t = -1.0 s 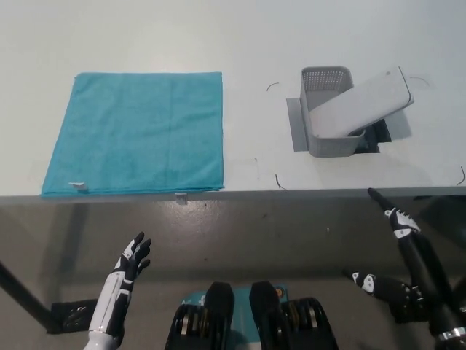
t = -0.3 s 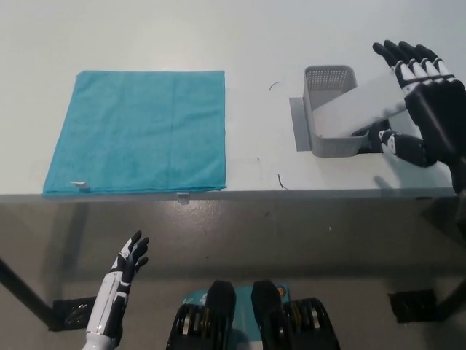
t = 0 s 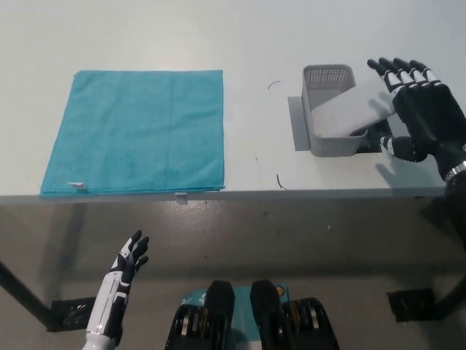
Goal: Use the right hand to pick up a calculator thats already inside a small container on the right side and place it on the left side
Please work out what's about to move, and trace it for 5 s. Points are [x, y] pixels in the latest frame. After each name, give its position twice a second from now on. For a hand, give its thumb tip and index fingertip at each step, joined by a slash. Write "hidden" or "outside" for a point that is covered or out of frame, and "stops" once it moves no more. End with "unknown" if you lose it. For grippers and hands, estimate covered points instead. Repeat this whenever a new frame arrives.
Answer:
white calculator: [362, 105] [362, 105] [362, 105] [360, 105] [354, 104] [355, 102] [358, 98] [357, 97] [357, 96] [339, 72] [338, 28]
right robot hand: [381, 140]/[368, 62] [382, 145]/[371, 74] [387, 137]/[368, 61] [369, 140]/[351, 64] [354, 134]/[335, 58] [360, 130]/[358, 61] [370, 116]/[359, 53] [374, 116]/[361, 65] [383, 112]/[371, 74] [366, 92]/[351, 45] [366, 53]/[353, 0]

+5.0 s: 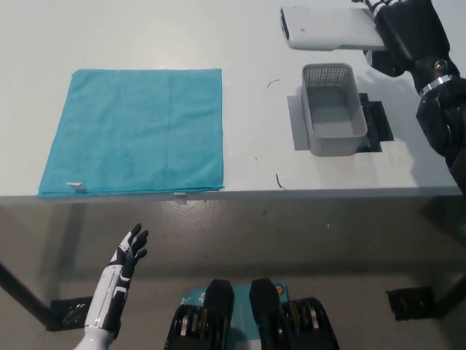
white calculator: [338, 28] [297, 44] [223, 44] [179, 72] [139, 107] [140, 128] [157, 140] [166, 148] [168, 151] stops
left robot hand: [146, 251]/[140, 224] [147, 251]/[141, 224] [147, 252]/[141, 225] [146, 252]/[141, 225] [150, 252]/[145, 225] [156, 260]/[152, 232] [158, 268]/[155, 241] [159, 269]/[156, 242] [159, 271]/[156, 243] [159, 273]/[157, 245] [159, 279]/[157, 251]
right robot hand: [366, 53]/[353, 0] [323, 70]/[309, 13] [248, 67]/[236, 20] [209, 92]/[196, 53] [174, 124]/[160, 89] [173, 144]/[163, 111] [187, 153]/[179, 112] [192, 145]/[182, 95] [190, 119]/[179, 76] [207, 145]/[195, 94] [252, 229]/[248, 156]

